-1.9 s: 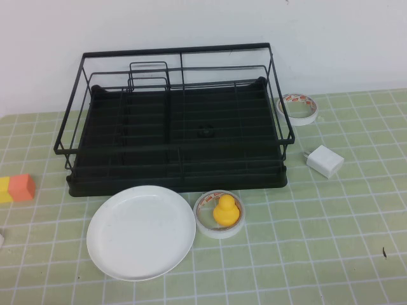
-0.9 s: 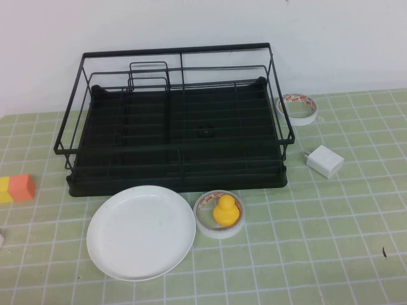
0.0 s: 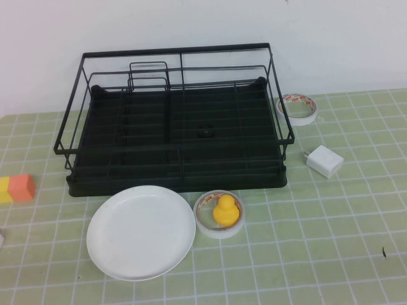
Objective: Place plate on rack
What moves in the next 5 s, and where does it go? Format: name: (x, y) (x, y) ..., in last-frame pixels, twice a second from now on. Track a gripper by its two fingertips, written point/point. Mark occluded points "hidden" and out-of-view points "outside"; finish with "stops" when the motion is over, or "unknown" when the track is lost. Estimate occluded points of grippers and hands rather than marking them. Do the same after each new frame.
white round plate: (141, 233) (141, 233) (141, 233) (141, 233) (141, 233) (141, 233) (141, 233) (138, 232) (135, 248) (108, 242) (69, 261)
robot's left gripper: outside outside outside (11, 255)/(11, 255) (18, 240)/(18, 240) outside (27, 297)/(27, 297) (24, 293)/(24, 293) (22, 294)/(22, 294) (10, 292)/(31, 287) outside/(14, 286)
robot's right gripper: outside outside outside outside (301, 196)/(301, 196) (203, 237)/(218, 236) (179, 247)/(195, 251) (180, 242)/(191, 245) (189, 237)/(190, 237) (167, 222)/(167, 222) (135, 224)/(135, 224)

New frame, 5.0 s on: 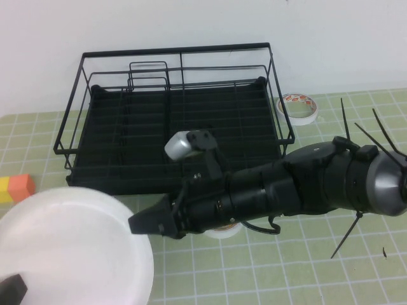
white round plate: (69, 261) (67, 269) (93, 273) (76, 182) (78, 92) (125, 52) (134, 72) (145, 89) (138, 94) (139, 90) (139, 90)
robot's left gripper: outside/(14, 286) outside/(3, 290) (30, 279)/(37, 281) outside (40, 53)/(46, 60) (100, 12)/(103, 18) (116, 39)/(118, 44) (134, 54)/(140, 67) (112, 2)/(119, 10) outside (76, 184)/(76, 185)
robot's right gripper: (135, 224)/(135, 224) (126, 234)/(130, 227) (143, 178)/(151, 161) (272, 219)/(272, 218) (358, 239)/(358, 239) (367, 236)/(367, 236) (368, 236)/(368, 236) (368, 237)/(368, 236) (390, 226)/(390, 226) outside outside

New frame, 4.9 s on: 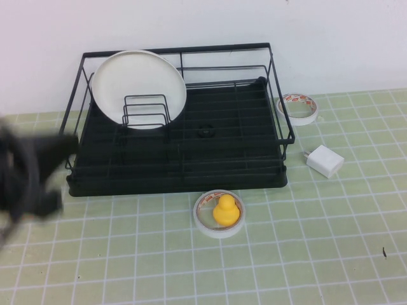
robot's left gripper: (72, 142)/(72, 142) (59, 249)/(59, 249) (67, 264)/(67, 264) outside outside outside outside outside stops

